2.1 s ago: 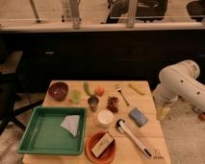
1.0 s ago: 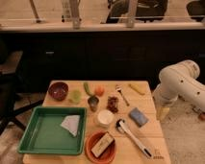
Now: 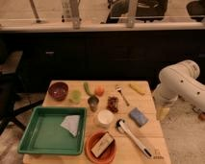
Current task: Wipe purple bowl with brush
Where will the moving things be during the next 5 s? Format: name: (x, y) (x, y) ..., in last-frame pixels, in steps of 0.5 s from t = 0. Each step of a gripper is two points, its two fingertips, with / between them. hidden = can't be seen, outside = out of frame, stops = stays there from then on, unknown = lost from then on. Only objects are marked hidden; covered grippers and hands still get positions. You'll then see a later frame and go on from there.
robot's right gripper: (159, 119)/(153, 95) (158, 119)/(153, 96) (156, 126)/(156, 102) (154, 130)/(159, 107) (154, 130)/(159, 107) (154, 141)/(162, 119) (147, 148)/(156, 126) (147, 148)/(156, 126) (142, 153)/(155, 132) (137, 153)/(151, 133) (134, 150)/(148, 132)

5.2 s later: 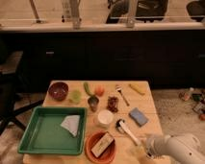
white dish brush with black bristles: (133, 138) (133, 139) (132, 141) (133, 141) (140, 140) (142, 136) (138, 130) (136, 126) (131, 117) (126, 108) (118, 99)
robot's right gripper: (132, 150)/(145, 133) (127, 152)/(139, 135) (129, 149)/(136, 138) (137, 144)/(138, 143) (146, 142)/(147, 141) (148, 137)/(149, 136) (143, 130)/(144, 128) (140, 128)/(141, 126) (142, 126)/(143, 125) (138, 109)/(139, 107) (121, 100)/(122, 99)

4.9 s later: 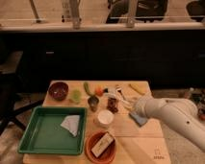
white dish brush with black bristles: (122, 100) (107, 96) (93, 93) (93, 93) (86, 88) (78, 84) (71, 84) (65, 86) (63, 86) (64, 86) (65, 87)
robot's right gripper: (126, 101)/(127, 100) (107, 97)/(107, 95) (96, 92)/(97, 90) (96, 92)/(97, 90) (93, 89)/(94, 88) (83, 84)/(84, 83) (76, 84)/(76, 83) (70, 85)/(70, 84) (66, 85)/(67, 84) stops

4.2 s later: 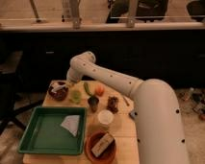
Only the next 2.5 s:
white dish brush with black bristles: (63, 86) (64, 87) (66, 87) (67, 88) (63, 86) (58, 84)
robot's right gripper: (66, 85)/(67, 83) (66, 85)/(67, 83) (68, 85)/(68, 84) (71, 87)/(71, 86) (68, 84)/(68, 83) (61, 82)/(61, 81)

